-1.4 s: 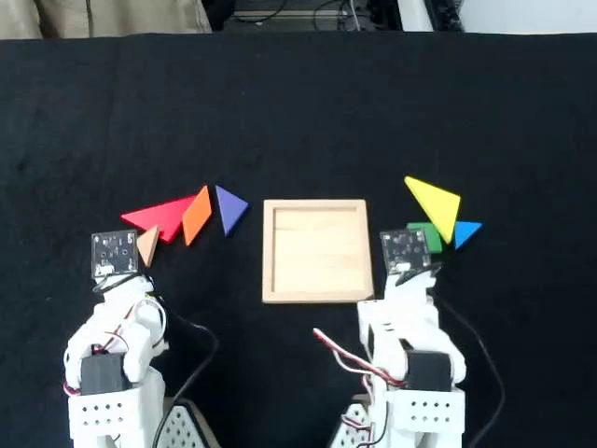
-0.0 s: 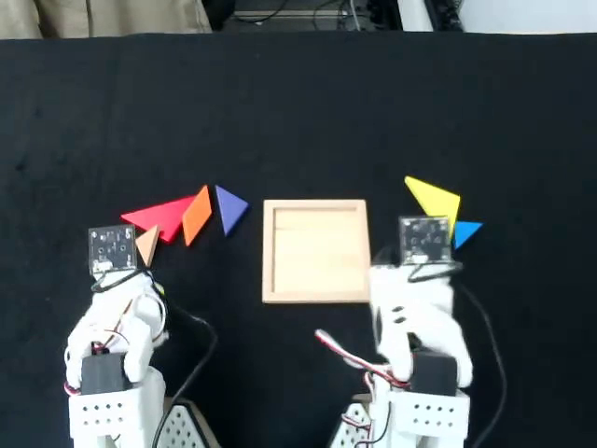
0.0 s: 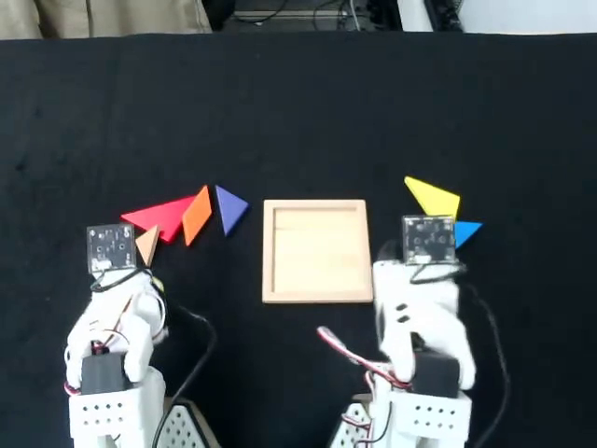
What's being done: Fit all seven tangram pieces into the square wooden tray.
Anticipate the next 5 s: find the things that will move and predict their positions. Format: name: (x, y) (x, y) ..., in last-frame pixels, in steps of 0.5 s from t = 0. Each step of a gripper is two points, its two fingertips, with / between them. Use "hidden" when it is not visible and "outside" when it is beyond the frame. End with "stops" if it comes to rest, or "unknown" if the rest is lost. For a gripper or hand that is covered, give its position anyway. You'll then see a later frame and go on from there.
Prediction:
left gripper: (132, 261)/(139, 261) (139, 252)/(146, 252) (146, 243)/(154, 243) (153, 233)/(161, 233) (153, 233)/(161, 233) (153, 233)/(161, 233) (154, 233)/(163, 234) (164, 233)/(172, 234) stops
right gripper: (389, 243)/(424, 248) (405, 230)/(437, 230) (422, 217)/(450, 212) (438, 203)/(464, 194) (438, 203)/(465, 185) (437, 205)/(464, 184) (431, 208)/(461, 192) (427, 209)/(458, 194) (432, 209)/(461, 194) stops

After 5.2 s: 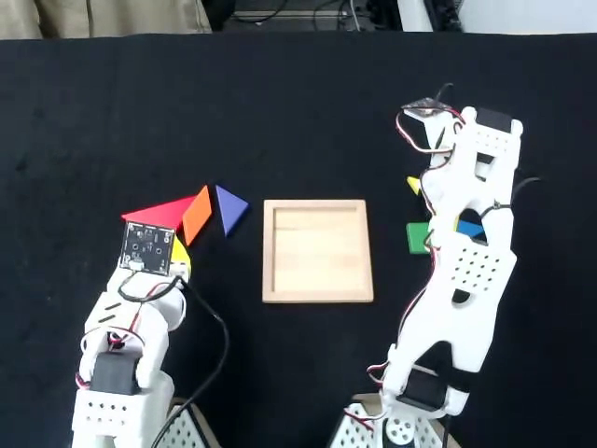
large yellow triangle: (441, 203) (451, 191) (460, 178) (426, 188) (348, 222) (310, 239) (301, 247) (294, 250) (293, 252) (291, 251) (287, 247)
right gripper: (434, 209)/(461, 194) (442, 196)/(470, 182) (451, 183)/(479, 170) (417, 191)/(446, 181) (338, 224)/(370, 216) (298, 239)/(333, 236) (289, 247)/(325, 244) (281, 248)/(318, 244) (284, 243)/(317, 236) (303, 264)/(321, 258) (298, 268)/(312, 262)

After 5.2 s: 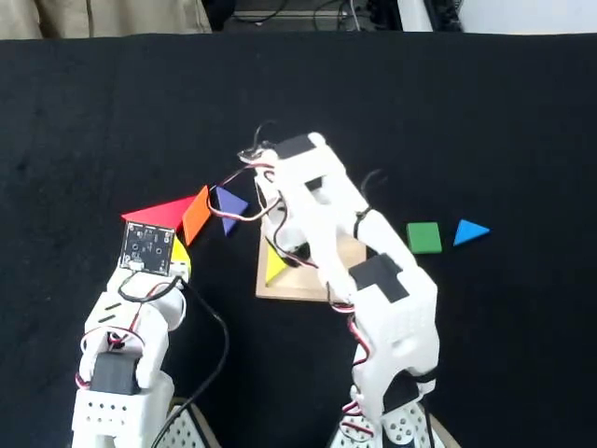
large red triangle: (162, 217) (162, 217) (162, 217) hidden (162, 217) (162, 217) (162, 213) (161, 211) (159, 197) (158, 193) (157, 188)
left gripper: (165, 233)/(173, 234) (173, 235)/(181, 237) (173, 238)/(182, 240) (165, 240)/(174, 250) (157, 217)/(172, 243) (154, 205)/(174, 241) (154, 201)/(169, 234) (156, 201)/(168, 231) (154, 187)/(168, 217) (153, 183)/(169, 214) (152, 179)/(171, 211)
right gripper: (292, 262)/(307, 256) (326, 222)/(341, 217) (359, 217)/(371, 215) (358, 229)/(370, 227) stops

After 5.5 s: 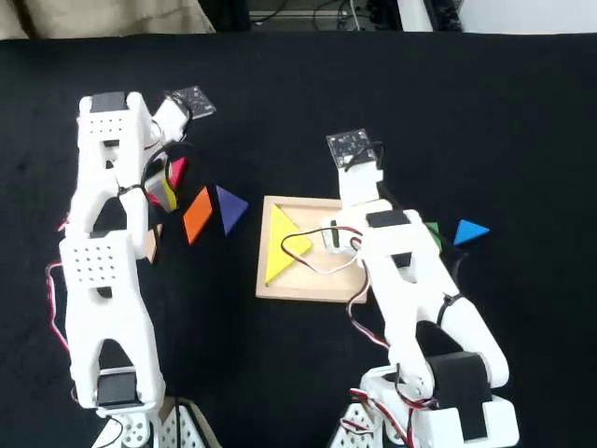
large red triangle: (156, 184) (153, 179) (153, 180) (159, 185) (163, 193) (187, 182) (238, 214) (298, 255) (315, 264) (320, 264) (332, 268)
left gripper: (151, 175)/(173, 208) (148, 170)/(176, 201) (148, 172)/(175, 204) (153, 175)/(177, 209) (159, 183)/(181, 217) (184, 170)/(217, 200) (229, 206)/(274, 208) (289, 249)/(328, 249) (304, 261)/(341, 255) (309, 264)/(344, 251) (317, 267)/(389, 220)
right gripper: (358, 231)/(370, 230) (358, 231)/(370, 230) (358, 231)/(370, 230) (358, 231)/(370, 230) (358, 231)/(370, 230) (361, 231)/(373, 230) (424, 229)/(437, 231) (442, 232)/(454, 235) (447, 233)/(459, 237) stops

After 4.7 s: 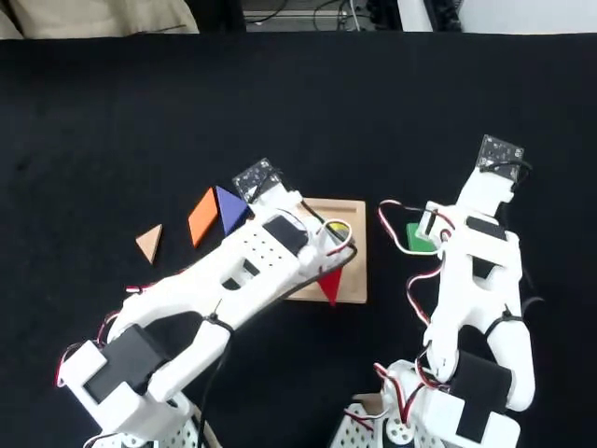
large red triangle: (322, 264) (332, 268) (333, 267) (333, 267) (332, 268) (331, 272) (331, 280) (331, 277) (326, 267) (326, 267) (309, 271)
left gripper: (311, 266)/(345, 249) (257, 263)/(331, 201) (127, 253)/(206, 159) (121, 290)/(167, 249) (125, 282)/(137, 279) (124, 279)/(133, 278) (124, 283)/(133, 281) stops
right gripper: (451, 234)/(463, 238) (432, 228)/(444, 230) (392, 215)/(405, 213) (346, 234)/(358, 231) (335, 248)/(347, 244) (321, 263)/(332, 257) (337, 290)/(348, 282) (351, 292)/(362, 285) (349, 270)/(360, 264) (367, 260)/(378, 255) (353, 256)/(364, 251)

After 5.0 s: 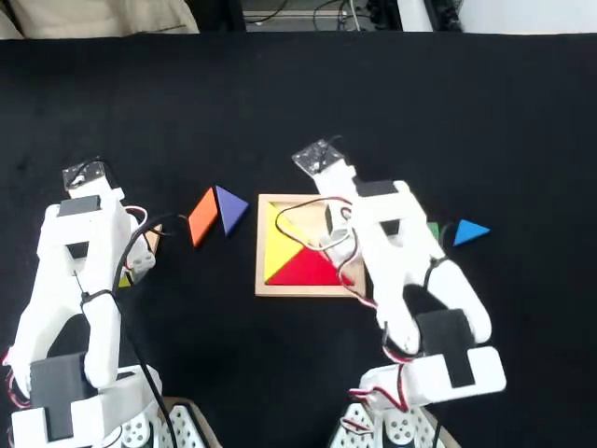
purple triangle: (230, 208) (230, 208) (230, 208) (230, 208) (230, 208) (230, 208) (232, 209) (234, 210) (232, 207) (229, 203) (282, 175)
left gripper: (126, 286)/(135, 282) (121, 268)/(131, 266) (103, 257)/(112, 254) (91, 254)/(101, 250) stops
right gripper: (353, 258)/(364, 252) (360, 238)/(371, 232) (321, 215)/(337, 207) (258, 203)/(279, 192) (224, 207)/(251, 194) (216, 212)/(248, 198) (215, 212)/(248, 197) (221, 213)/(248, 200) (222, 211)/(246, 199) (219, 206)/(243, 194) (271, 178)/(296, 169)

